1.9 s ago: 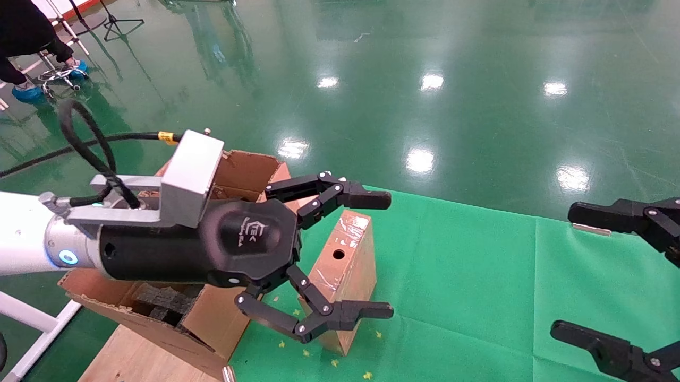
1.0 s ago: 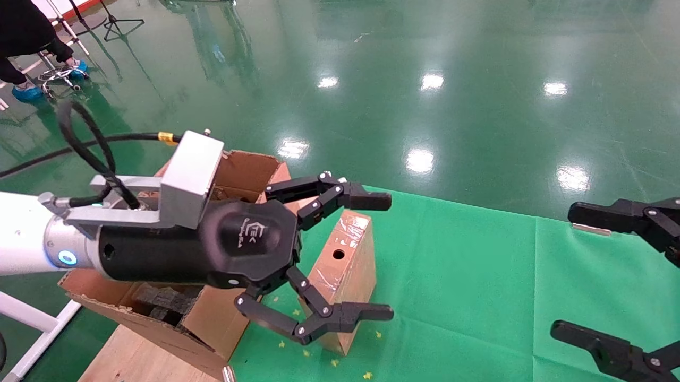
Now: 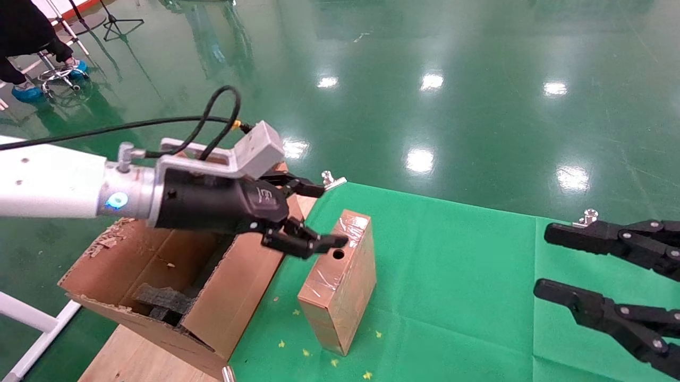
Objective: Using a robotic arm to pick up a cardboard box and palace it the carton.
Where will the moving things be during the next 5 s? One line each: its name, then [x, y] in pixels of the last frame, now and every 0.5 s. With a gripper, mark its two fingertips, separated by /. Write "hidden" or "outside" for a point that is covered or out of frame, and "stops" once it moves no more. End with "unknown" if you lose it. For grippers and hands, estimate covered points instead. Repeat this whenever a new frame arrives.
small brown cardboard box: [339, 281] [339, 281] [339, 281] [338, 281] [337, 281] [311, 266] [249, 227] [186, 188] [131, 194] [143, 225] [153, 244]
left gripper: [325, 191]/[347, 241] [337, 215]/[365, 248] [338, 237]/[367, 264] [337, 247]/[363, 272] [338, 251]/[361, 271] [312, 236]/[333, 253] [245, 195]/[264, 211] [178, 154]/[196, 168] [123, 161]/[139, 175] [127, 188]/[144, 201] [141, 212]/[157, 224]
right gripper: [545, 232]/[534, 288] [542, 248]/[537, 271] [541, 254]/[538, 264] [543, 246]/[537, 273] [547, 234]/[537, 288] [552, 224]/[539, 301] [559, 220]/[544, 311] [565, 215]/[548, 322] [569, 212]/[551, 328] stops

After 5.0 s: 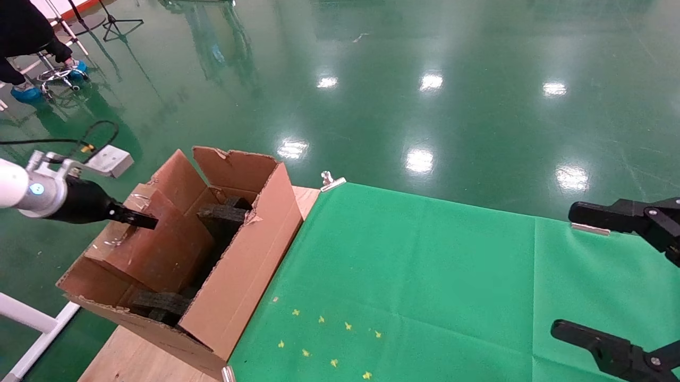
small brown cardboard box: [153, 244] [160, 251] [168, 257] [185, 263] [200, 279] stops
left gripper: [141, 212]/[157, 224] [151, 222]/[167, 233] [158, 229]/[175, 242] [155, 229]/[176, 245] [169, 137]/[203, 158] [178, 131]/[212, 155] [238, 142]/[266, 179] [297, 153]/[320, 202] [345, 168]/[360, 237] [376, 190]/[382, 289] [393, 203]/[395, 319]

